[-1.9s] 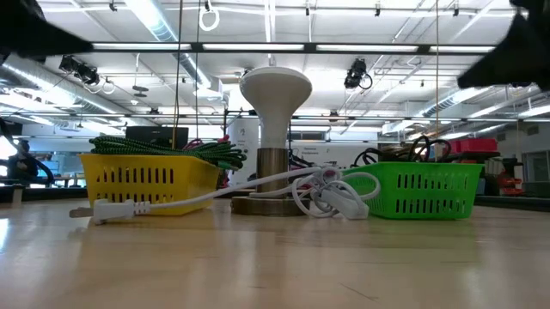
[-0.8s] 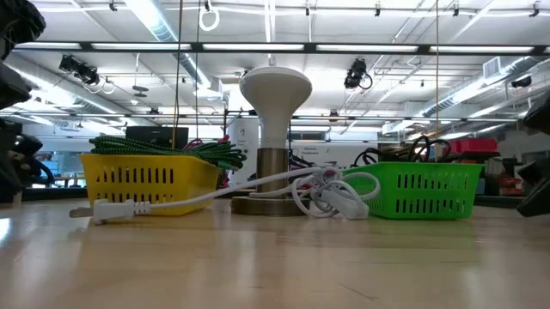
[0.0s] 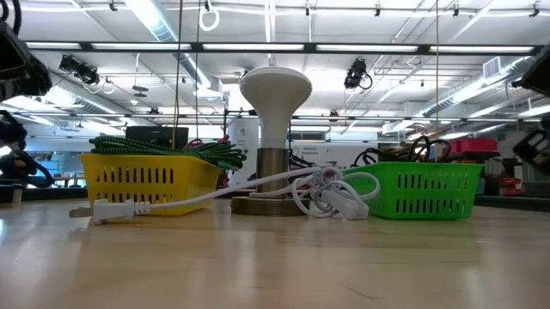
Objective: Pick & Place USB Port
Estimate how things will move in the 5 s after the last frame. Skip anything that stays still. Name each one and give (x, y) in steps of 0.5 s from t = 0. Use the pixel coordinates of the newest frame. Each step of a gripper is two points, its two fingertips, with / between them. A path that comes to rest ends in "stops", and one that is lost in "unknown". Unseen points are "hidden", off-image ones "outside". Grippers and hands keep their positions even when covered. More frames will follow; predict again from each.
robot's left gripper: outside (57, 21)/(55, 16) (143, 69)/(143, 65) (149, 87)/(149, 85) (145, 92)/(146, 89) (145, 92)/(146, 89) (145, 92)/(146, 89) (145, 92)/(146, 89) (145, 92)/(146, 89) (146, 92)/(146, 89) (142, 98)/(143, 96)
robot's right gripper: outside outside/(548, 22) (466, 48)/(465, 52) (425, 80)/(425, 83) (421, 89)/(421, 92) (421, 89)/(422, 91) (428, 97)/(429, 97) (435, 47)/(433, 48) (435, 83)/(434, 84) (434, 87)/(433, 89) (434, 87)/(433, 89)

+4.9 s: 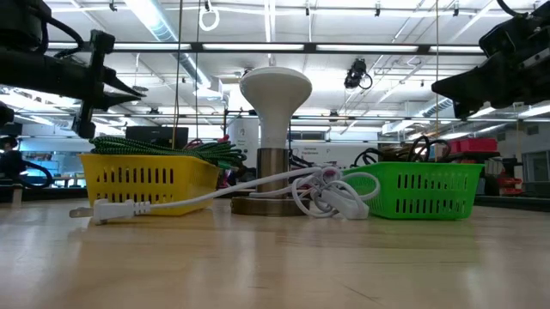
robot's left gripper: (140, 97)/(141, 94) (142, 80)/(142, 76) (132, 71)/(132, 68) (132, 63)/(132, 59) (135, 69)/(133, 67) (147, 78)/(147, 76) stops

